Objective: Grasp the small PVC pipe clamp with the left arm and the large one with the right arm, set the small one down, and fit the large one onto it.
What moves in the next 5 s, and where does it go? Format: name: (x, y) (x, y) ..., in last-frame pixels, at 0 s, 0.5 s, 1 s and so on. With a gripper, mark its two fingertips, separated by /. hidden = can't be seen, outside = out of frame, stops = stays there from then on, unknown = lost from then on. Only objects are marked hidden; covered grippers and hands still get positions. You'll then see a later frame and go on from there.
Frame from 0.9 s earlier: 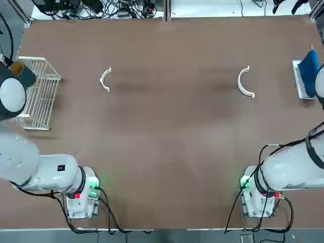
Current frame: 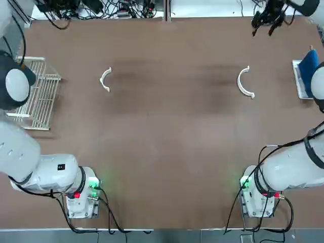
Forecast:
small white pipe clamp: (105, 79) (105, 79) (105, 79) (105, 79) (105, 80) (115, 67) (126, 55) (144, 66) (162, 77) (172, 85) (172, 85)
large white pipe clamp: (245, 83) (245, 83) (245, 83) (245, 83) (245, 83) (248, 75) (251, 68) (249, 54) (246, 39) (238, 32) (218, 40)
left gripper: (70, 18)/(56, 18) (84, 39)/(70, 39) (97, 59)/(84, 60) (105, 75)/(94, 76) (102, 80)/(98, 80) (113, 67)/(109, 67) (124, 54)/(119, 55) (142, 65)/(138, 66) (160, 76)/(156, 77) (171, 84)/(167, 85) (163, 57)/(153, 59)
right gripper: (254, 35)/(270, 35) (246, 53)/(260, 53) (239, 70)/(250, 70) (236, 80)/(243, 81) (237, 82)/(241, 82) (239, 75)/(244, 75) (242, 68)/(247, 68) (239, 53)/(244, 53) (236, 38)/(241, 38) (228, 30)/(233, 29) (209, 37)/(213, 36)

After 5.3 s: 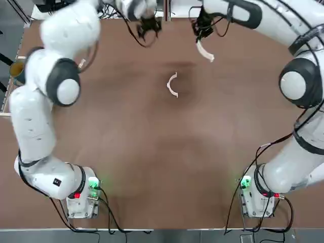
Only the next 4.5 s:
large white pipe clamp: (205, 46) (180, 65) (171, 78) (170, 82) stops
left gripper: (157, 36)/(143, 39) (115, 15)/(100, 17) (94, 12)/(79, 13) (89, 12)/(75, 13) outside outside outside outside outside outside
right gripper: (196, 42)/(200, 41) (172, 62)/(177, 61) (163, 76)/(167, 76) (162, 80)/(166, 80) (162, 82)/(166, 82) (162, 83)/(167, 83) (168, 68)/(177, 69) (175, 54)/(188, 55) (196, 27)/(212, 30) outside

